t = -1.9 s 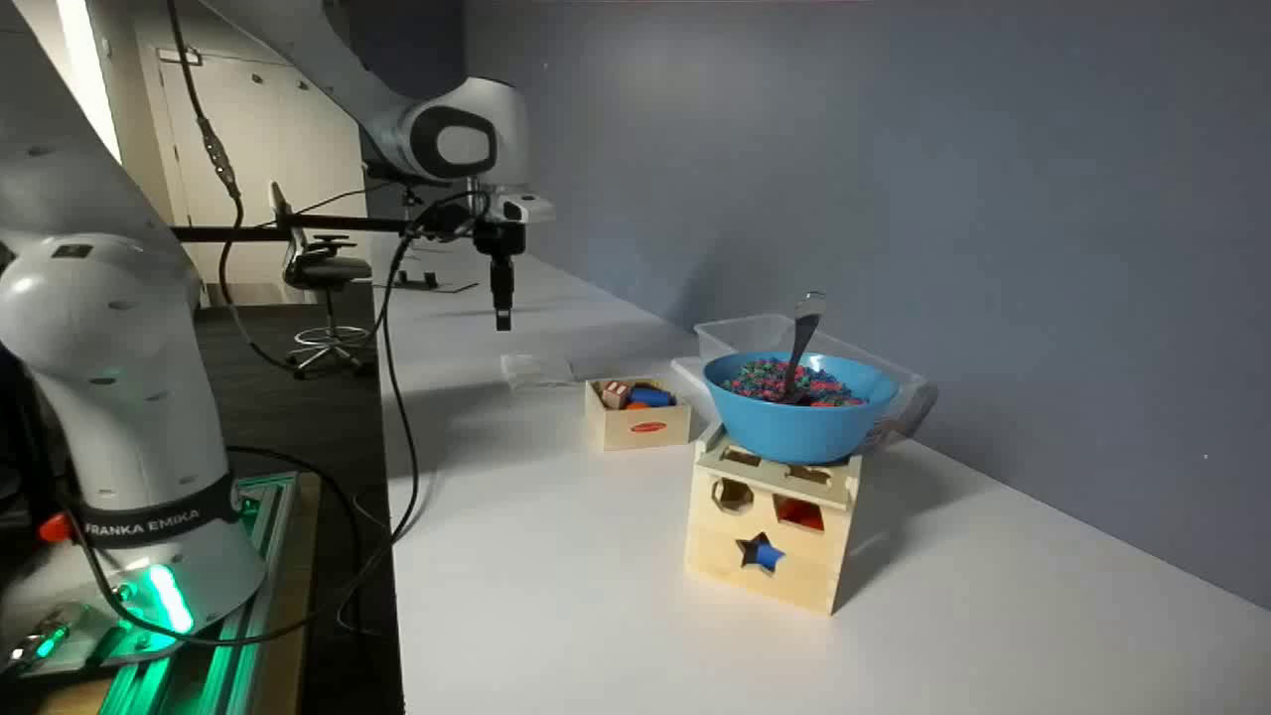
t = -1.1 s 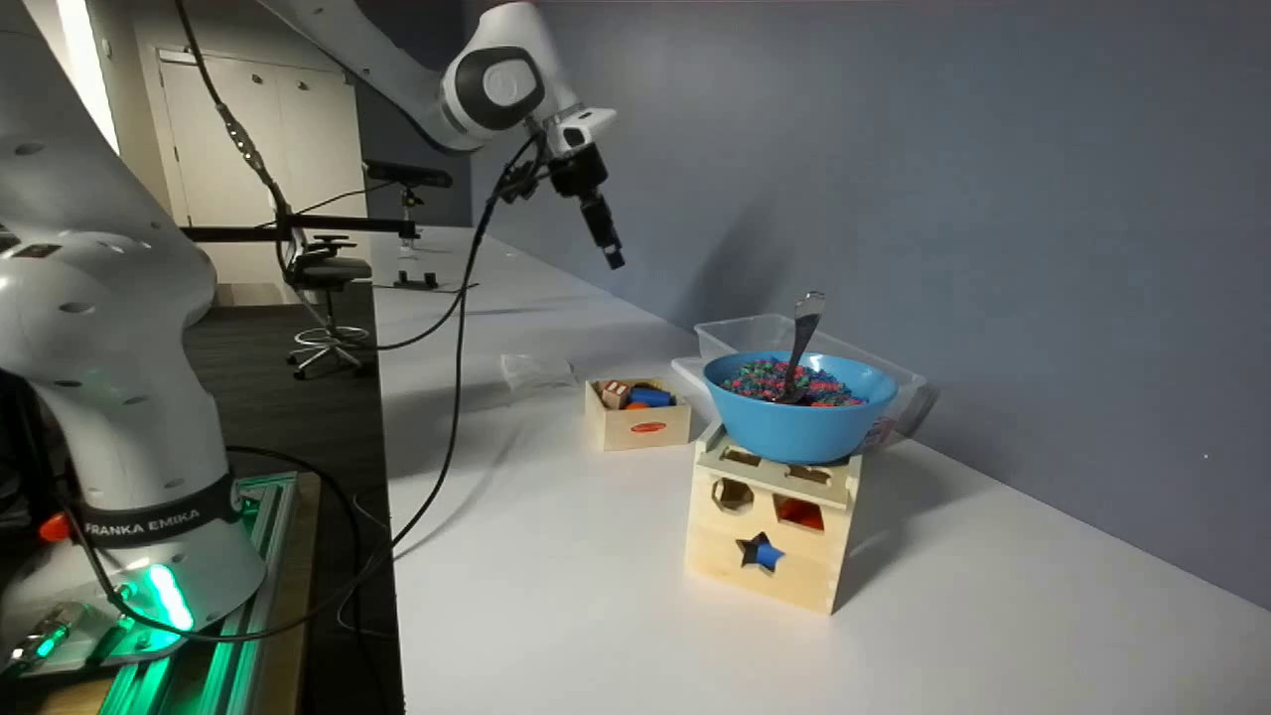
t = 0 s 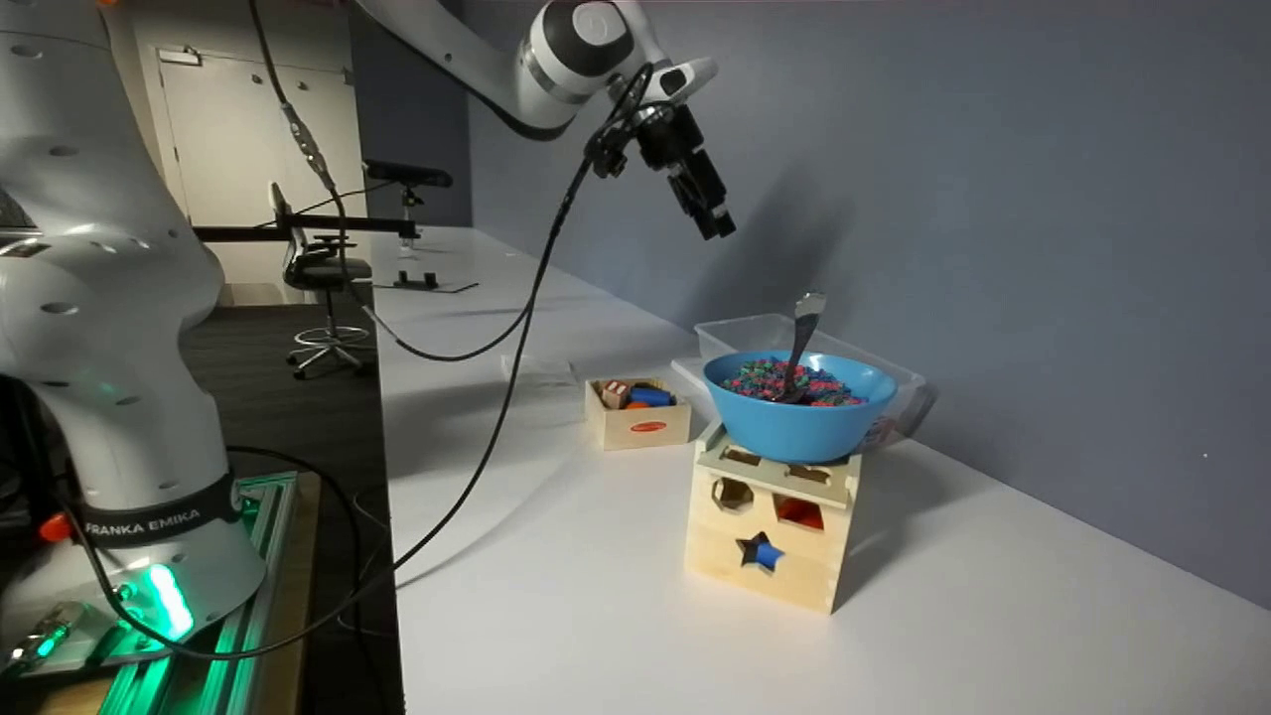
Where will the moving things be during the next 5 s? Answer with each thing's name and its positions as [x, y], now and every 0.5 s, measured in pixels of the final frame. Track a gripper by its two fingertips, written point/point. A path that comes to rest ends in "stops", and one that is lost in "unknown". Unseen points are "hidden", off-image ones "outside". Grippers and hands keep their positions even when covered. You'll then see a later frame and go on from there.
clear plastic container: [810, 377] [810, 377] [810, 377] [810, 377] [810, 377] [810, 377] [800, 377] [774, 375] stops
gripper: [728, 233]/[713, 236] [741, 284]/[725, 282] [744, 296]/[723, 292] [749, 327]/[714, 321] [763, 323]/[726, 316] [775, 325]/[736, 319] [763, 366]/[726, 354] [710, 372]/[675, 357] [659, 347]/[625, 332] [691, 315]/[655, 303] [755, 322]/[714, 315]

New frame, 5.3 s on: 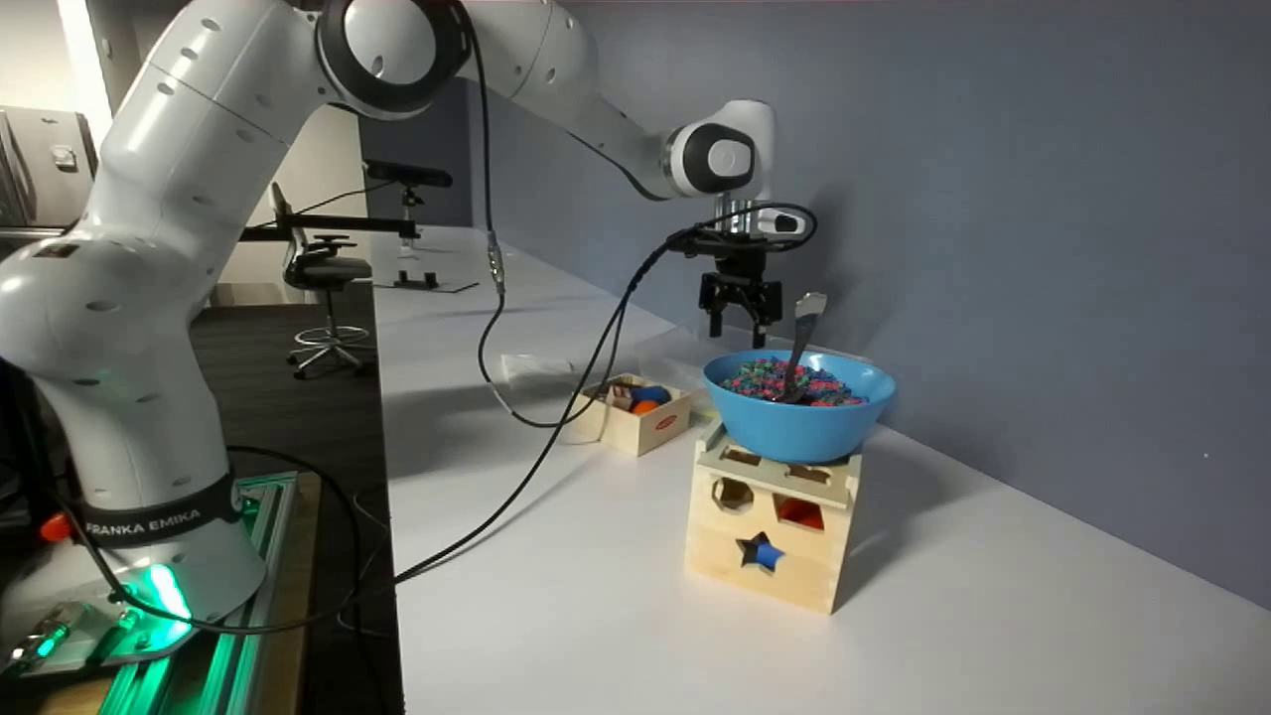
clear plastic container: [765, 371] [736, 374] [719, 373] [707, 368] stops
gripper: [757, 347]/[717, 338] [730, 373]/[691, 364] [696, 365]/[658, 358] [717, 347]/[679, 343] [739, 379]/[700, 373] [731, 388]/[698, 381] [720, 387]/[708, 384] [713, 366]/[709, 365] [721, 380]/[694, 378] [716, 373]/[671, 372] [715, 378]/[672, 376]

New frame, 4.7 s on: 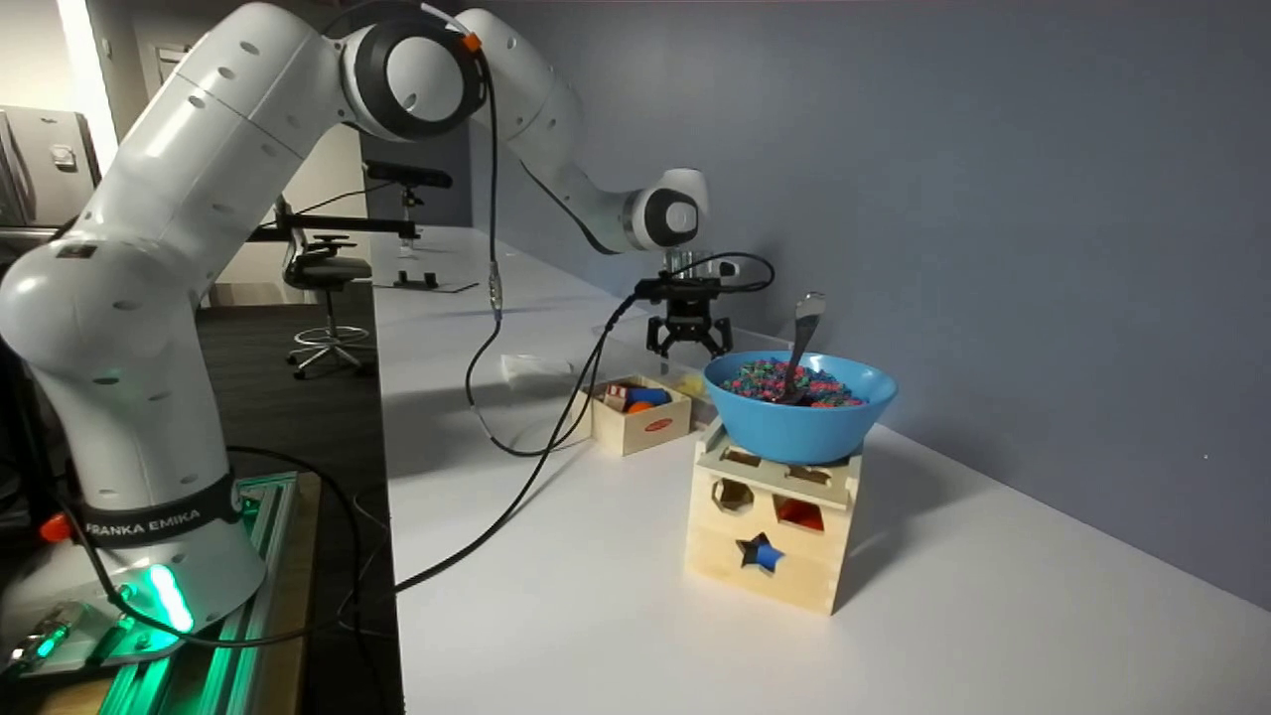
yellow arch block: [695, 387] [695, 387] [696, 368] [697, 347] [668, 323] [624, 345] [623, 367] [637, 375] [636, 395] stops
gripper: [713, 375]/[668, 373] [714, 383]/[679, 382] [706, 386]/[690, 385] [710, 349]/[694, 349] [687, 316]/[669, 316] [635, 348]/[616, 346] [648, 362]/[632, 360] [662, 374]/[648, 371] [665, 382]/[635, 377] [697, 313]/[654, 315] [739, 305]/[695, 308]

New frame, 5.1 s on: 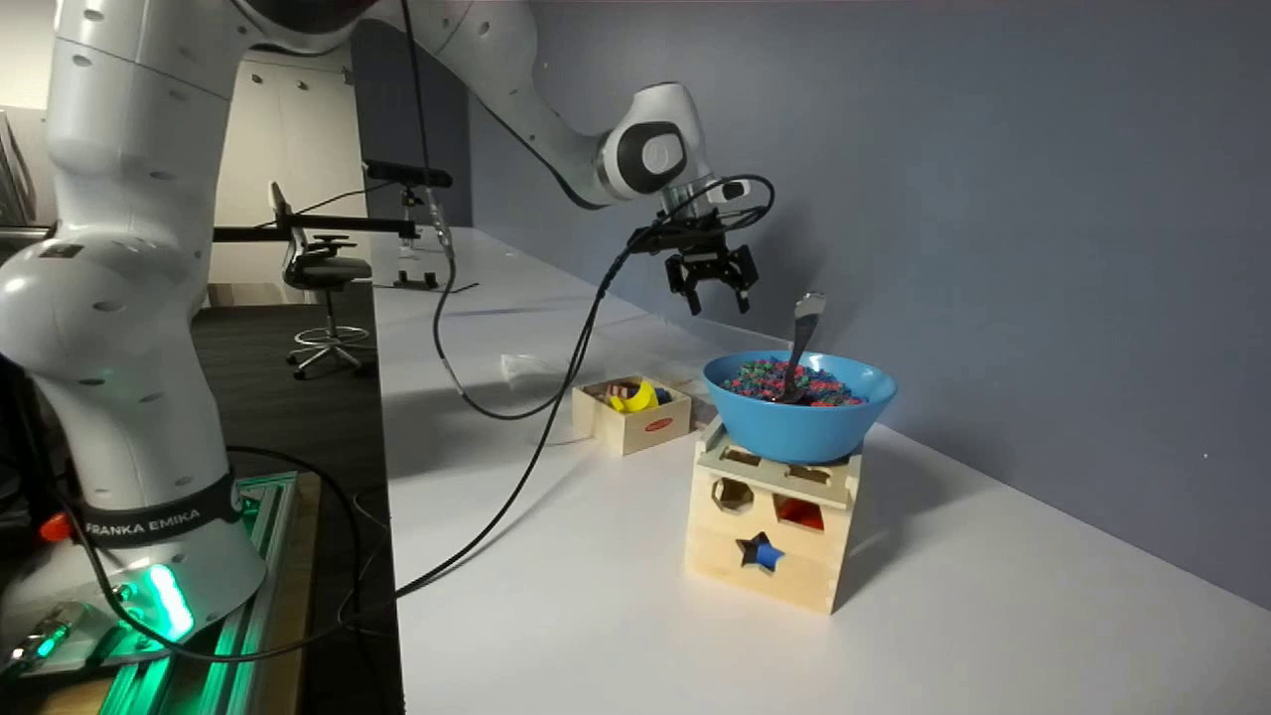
gripper: [743, 310]/[699, 313] [760, 347]/[717, 348] [768, 356]/[725, 357] [774, 383]/[732, 382] [771, 387]/[738, 386] [752, 371]/[726, 371] [722, 340]/[715, 341] [731, 358]/[701, 359] [745, 361]/[699, 363] [752, 371]/[705, 372] [746, 386]/[721, 386]

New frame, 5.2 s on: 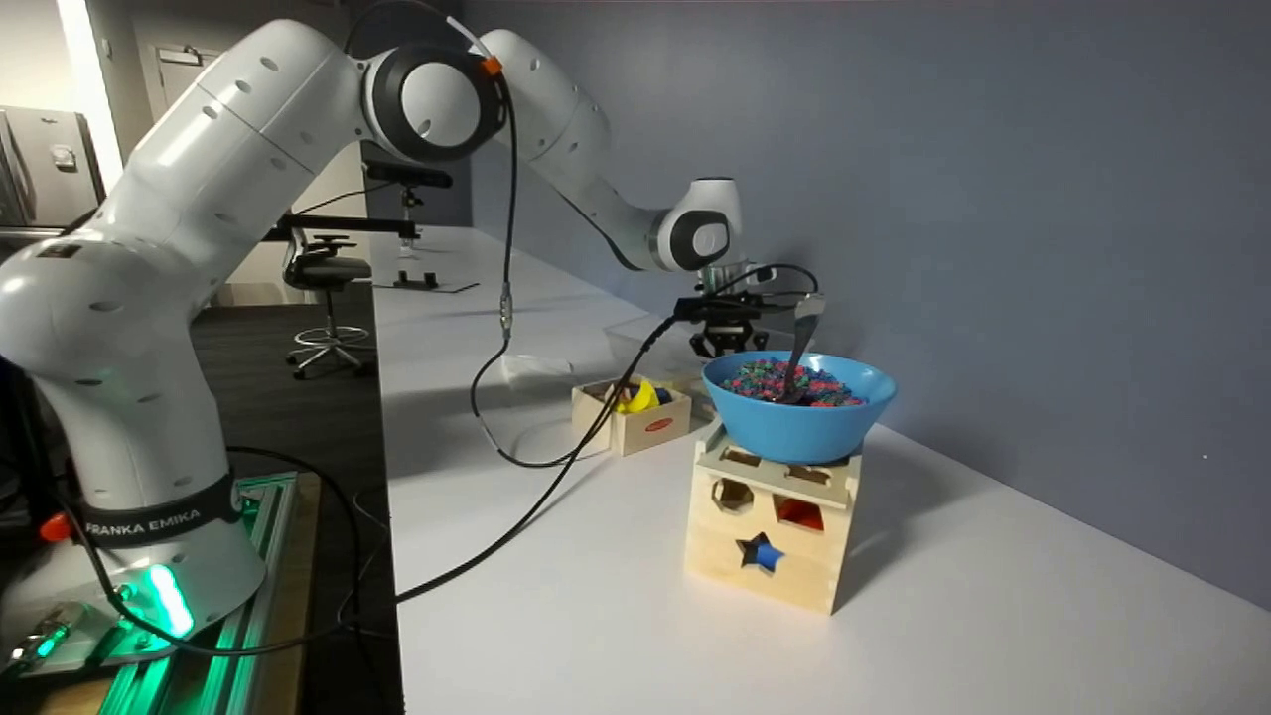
small yellow block: hidden hidden [685, 355] [644, 349] [609, 346] [586, 348] [592, 356] [600, 372] [608, 383] stops
gripper: [741, 386]/[724, 386] [726, 382]/[710, 381] [695, 361]/[678, 359] [672, 336]/[653, 336] [619, 357]/[600, 354] [595, 355]/[578, 350] [597, 364]/[582, 358] [610, 381]/[596, 373] [641, 359]/[609, 344] [693, 307]/[651, 299] [756, 337]/[712, 340]

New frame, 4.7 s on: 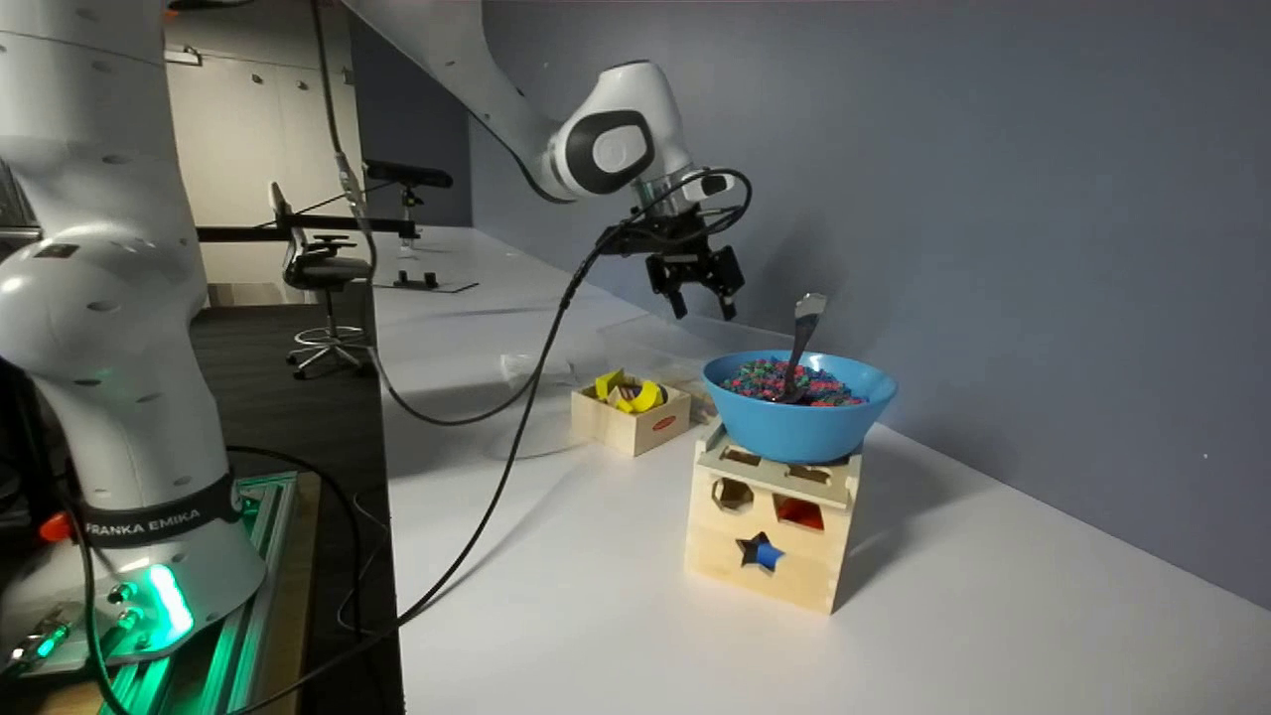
gripper: [728, 317]/[684, 316] [758, 344]/[713, 346] [764, 352]/[719, 355] [771, 373]/[728, 377] [776, 391]/[745, 394] [756, 378]/[747, 379] [738, 344]/[732, 345] [769, 367]/[743, 365] [751, 381]/[717, 368] [758, 387]/[723, 373] [743, 394]/[722, 387]

